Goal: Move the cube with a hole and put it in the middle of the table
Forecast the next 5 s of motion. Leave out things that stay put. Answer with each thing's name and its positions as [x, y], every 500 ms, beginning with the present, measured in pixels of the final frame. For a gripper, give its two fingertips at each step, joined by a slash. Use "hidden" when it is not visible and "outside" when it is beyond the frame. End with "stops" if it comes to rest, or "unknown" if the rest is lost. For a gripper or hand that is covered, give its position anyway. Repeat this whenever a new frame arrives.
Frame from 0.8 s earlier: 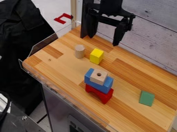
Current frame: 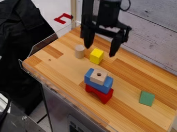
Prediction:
wooden cube with a hole: [99, 77] [99, 77] [99, 77] [99, 78] [108, 66] [119, 66] [124, 72] [123, 79] [124, 81] stops
black robot gripper: [88, 48]/[111, 56] [87, 59]/[111, 67] [87, 69]/[110, 79] [91, 75]/[108, 82] [101, 64]/[117, 70] [111, 64]/[126, 70] [117, 70]/[131, 76] [117, 77]/[130, 83] [114, 74]/[132, 83] [114, 52]/[136, 62] [105, 49]/[129, 59]

